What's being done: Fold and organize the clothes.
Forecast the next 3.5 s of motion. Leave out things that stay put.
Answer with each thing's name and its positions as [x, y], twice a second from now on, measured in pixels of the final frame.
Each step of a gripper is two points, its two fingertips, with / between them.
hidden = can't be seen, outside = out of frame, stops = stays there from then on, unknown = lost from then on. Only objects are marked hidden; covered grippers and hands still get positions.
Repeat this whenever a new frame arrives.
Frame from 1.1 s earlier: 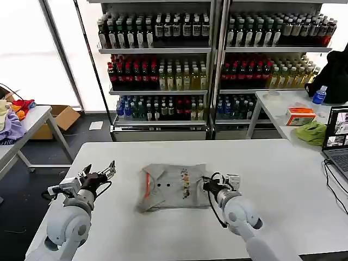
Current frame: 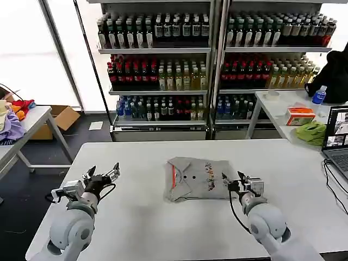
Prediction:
robot's left gripper: [98, 165]/[117, 162] [98, 167]/[117, 164] [98, 170]/[117, 167] [99, 171]/[118, 168] [98, 172]/[117, 169] [91, 167]/[111, 164] [89, 164]/[110, 161] [89, 163]/[110, 161]
robot's right gripper: [223, 172]/[241, 170] [214, 188]/[232, 186] [214, 193]/[232, 193] [216, 195]/[234, 195] [216, 185]/[234, 186] [230, 159]/[249, 158] [256, 157]/[277, 157] [261, 162]/[283, 162]

